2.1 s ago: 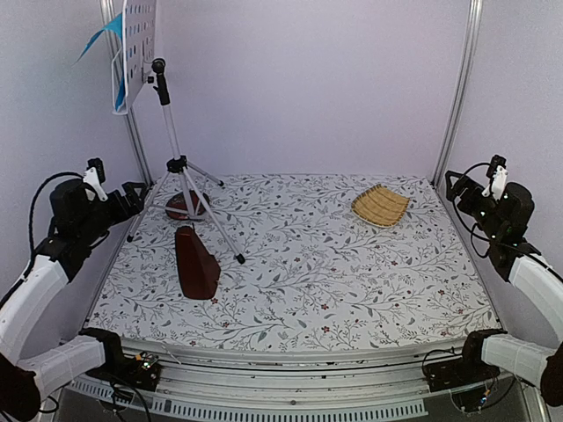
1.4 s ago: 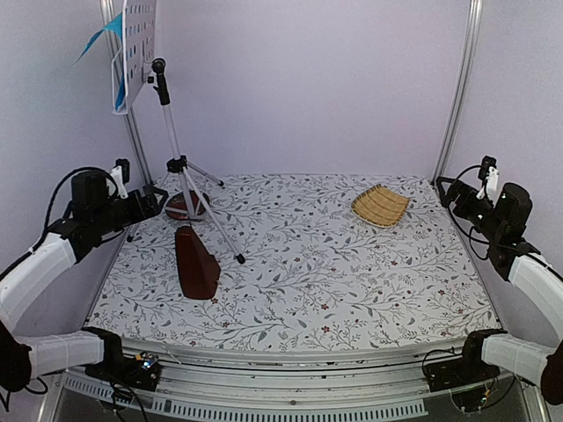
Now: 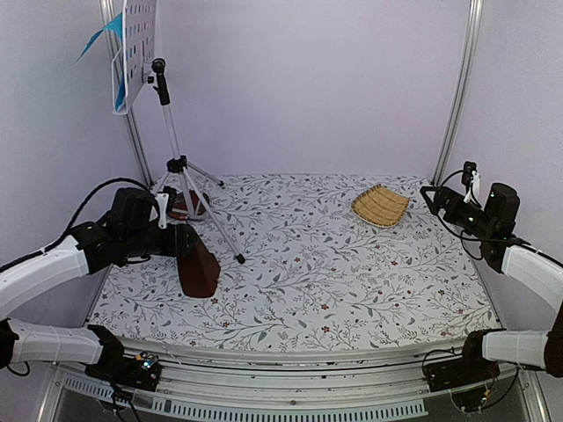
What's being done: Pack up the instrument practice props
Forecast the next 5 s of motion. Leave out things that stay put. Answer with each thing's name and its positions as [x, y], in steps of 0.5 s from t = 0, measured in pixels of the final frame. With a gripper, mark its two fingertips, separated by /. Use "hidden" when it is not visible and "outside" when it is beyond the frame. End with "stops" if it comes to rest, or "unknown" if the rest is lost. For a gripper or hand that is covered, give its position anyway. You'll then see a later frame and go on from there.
dark red-brown metronome: [197, 264] [202, 264] [230, 272] [260, 271] [272, 266] [274, 265] [274, 265] [275, 264] stops
robot's left gripper: [178, 237]/[197, 238] [182, 235]/[197, 238] [217, 244]/[230, 253] [258, 237]/[269, 248] [255, 224]/[277, 245] [227, 282]/[239, 283] [243, 281]/[252, 280] [245, 278]/[252, 277] [250, 252]/[258, 252] [227, 257]/[242, 257] [245, 283]/[255, 283]
robot's right gripper: [423, 189]/[440, 197] [423, 189]/[440, 197] [421, 189]/[439, 196] [422, 187]/[439, 192] [403, 194]/[418, 197] [320, 246]/[329, 246] [305, 254]/[310, 254] [297, 265]/[300, 265] [301, 285]/[306, 284] [316, 226]/[328, 225] [301, 236]/[309, 236]

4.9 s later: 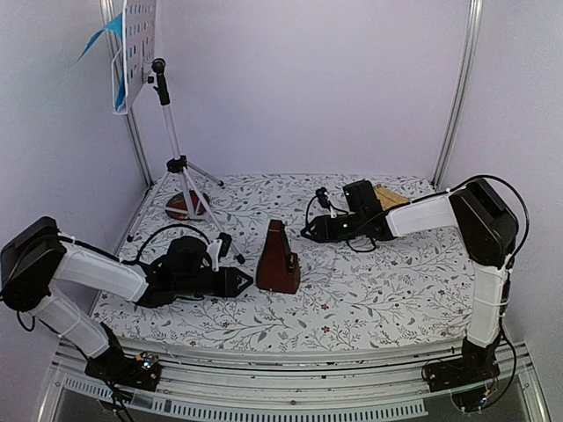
robot's left gripper: [242, 281]/[253, 281] [254, 282]/[261, 282] [254, 280]/[262, 280] [251, 262]/[258, 261] [234, 242]/[246, 242] [244, 254]/[254, 254] [252, 257]/[261, 257] [260, 250]/[269, 251] [232, 205]/[252, 208] [185, 170]/[205, 171] [169, 175]/[193, 179]
robot's right gripper: [302, 234]/[311, 234] [293, 247]/[300, 246] [296, 256]/[302, 255] [296, 271]/[302, 269] [303, 251]/[315, 247] [299, 264]/[308, 261] [296, 273]/[304, 271] [299, 278]/[309, 275] [303, 229]/[324, 217] [275, 212]/[293, 192] [265, 235]/[277, 212]

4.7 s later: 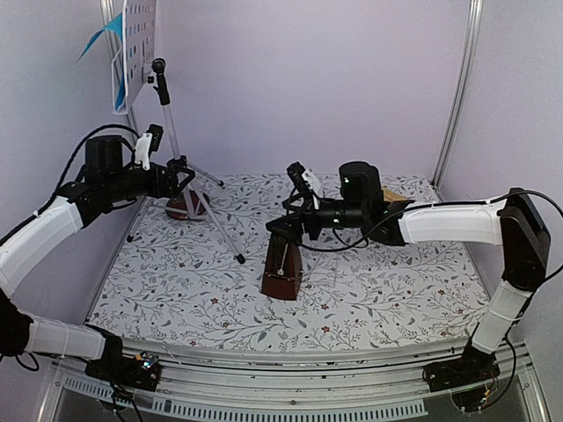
robot's left gripper: [172, 172]/[194, 175] [168, 176]/[192, 181] [167, 177]/[192, 182] [168, 177]/[192, 182] [169, 177]/[193, 182] [169, 177]/[193, 182] [169, 177]/[193, 182] [169, 177]/[193, 182] [176, 179]/[197, 183] [224, 215]/[242, 221] [236, 219]/[252, 224]
robot's right gripper: [267, 227]/[283, 205] [265, 240]/[276, 216] [269, 250]/[280, 227] [272, 252]/[286, 229] [274, 252]/[290, 232] [278, 255]/[293, 237] [280, 257]/[294, 241] [281, 256]/[294, 242] [283, 252]/[296, 240] stops

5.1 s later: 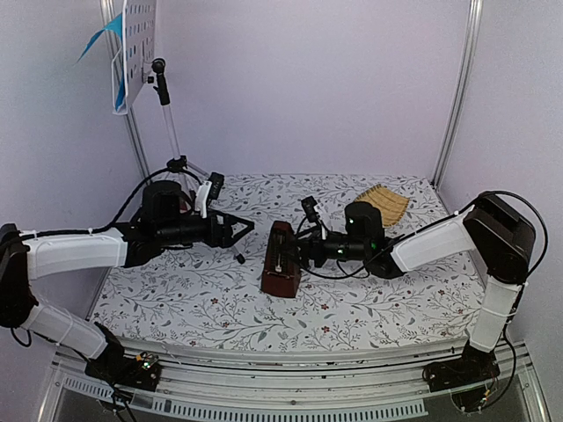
robot's left gripper: [238, 221]/[254, 226] [241, 225]/[257, 232] [254, 232]/[274, 245] [265, 237]/[285, 251] [267, 239]/[283, 250] [270, 240]/[282, 249] [268, 239]/[284, 250] [257, 266]/[275, 275] [263, 265]/[279, 270] [268, 265]/[285, 270] [254, 244]/[274, 251]
robot's right gripper: [281, 248]/[294, 238] [279, 249]/[296, 235] [309, 224]/[330, 208] [327, 224]/[351, 215] [327, 221]/[351, 214] [329, 220]/[354, 213] [329, 220]/[354, 214] [323, 228]/[343, 226] [305, 257]/[316, 258] [299, 251]/[309, 252] [315, 241]/[329, 242]

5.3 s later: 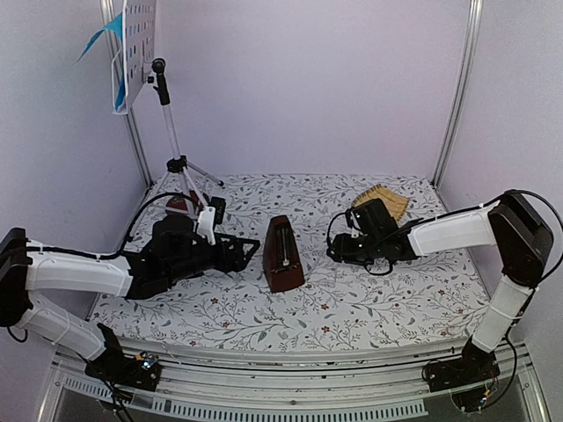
clear plastic metronome cover: [321, 269] [325, 270] [331, 265] [342, 243] [351, 225] [351, 227] [350, 228] [349, 229] [349, 228] [339, 212] [328, 186]
robot's left gripper: [236, 239]/[259, 244] [225, 237]/[249, 241] [228, 231]/[254, 236] [293, 210]/[316, 217] [328, 217]/[342, 224] [325, 230]/[336, 236] [327, 226]/[339, 233] [330, 228]/[335, 231] [330, 227]/[331, 228] [325, 223]/[326, 223] [307, 196]/[307, 196]
robot's right gripper: [328, 252]/[343, 255] [332, 260]/[341, 262] [341, 261]/[342, 261] [358, 219]/[359, 219] [364, 215]/[364, 215] [363, 214]/[364, 215] [362, 214]/[363, 214] [360, 215]/[360, 215] [353, 213]/[364, 217] [378, 188]/[404, 201] [375, 171]/[377, 169]

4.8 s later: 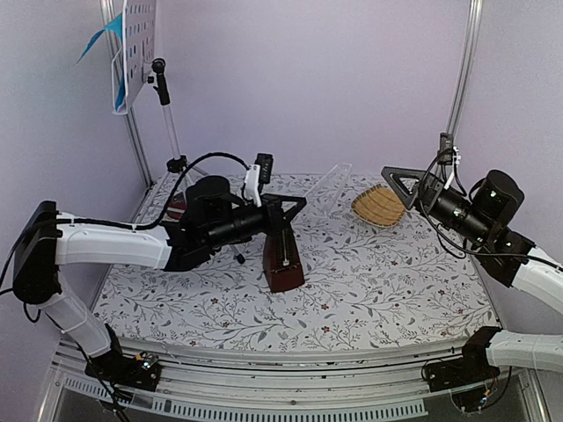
clear plastic metronome cover: [326, 191] [331, 179] [329, 180] [326, 179] [335, 185] [344, 204] [342, 212] [337, 221] [326, 239] [314, 258] [303, 254]
robot's left gripper: [305, 202]/[305, 202] [303, 193]/[303, 193] [301, 194]/[301, 194] [298, 192]/[298, 192] [283, 196]/[283, 208] [260, 250]/[276, 257] [266, 270]/[285, 275] [268, 272]/[288, 277] [272, 263]/[290, 269] [212, 203]/[228, 202] [169, 180]/[191, 181]
robot's right gripper: [383, 171]/[394, 175] [351, 178]/[347, 171] [340, 166]/[331, 155] [335, 165]/[327, 157] [342, 162]/[339, 155] [343, 196]/[353, 190] [337, 202]/[350, 197] [334, 206]/[348, 200] [336, 208]/[350, 202] [310, 241]/[326, 231] [298, 243]/[315, 233]

